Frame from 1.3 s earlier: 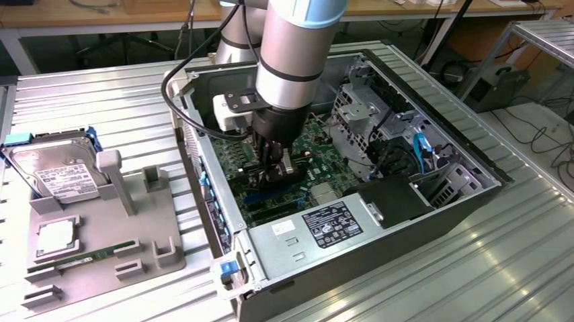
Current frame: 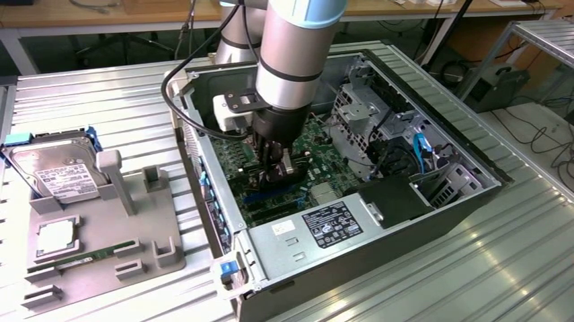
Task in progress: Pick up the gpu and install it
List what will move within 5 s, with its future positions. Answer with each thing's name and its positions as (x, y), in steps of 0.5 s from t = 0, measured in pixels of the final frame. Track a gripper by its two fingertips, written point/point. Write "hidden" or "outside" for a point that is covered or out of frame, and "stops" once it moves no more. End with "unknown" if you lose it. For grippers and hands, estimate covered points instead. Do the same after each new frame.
gripper: (263, 173)/(266, 181) (263, 174)/(266, 181) (263, 174)/(266, 182) (263, 175)/(266, 182) (263, 175)/(266, 183) (262, 175)/(266, 183) (262, 173)/(267, 184) (263, 169)/(268, 180) (263, 164)/(268, 175) (266, 166)/(268, 170) (270, 167)/(270, 167)

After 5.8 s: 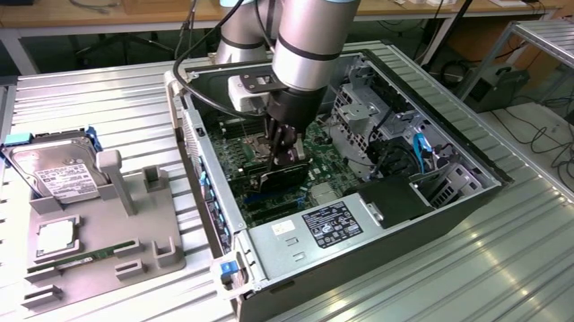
gripper: (274, 166)/(274, 166) (274, 166)/(274, 166) (274, 166)/(274, 166) (271, 167)/(271, 167) (266, 168)/(266, 169) (262, 171)/(262, 172) (260, 173)/(260, 174) (261, 171)/(261, 171) (266, 168)/(266, 168) (273, 164)/(273, 164) (275, 161)/(276, 161)

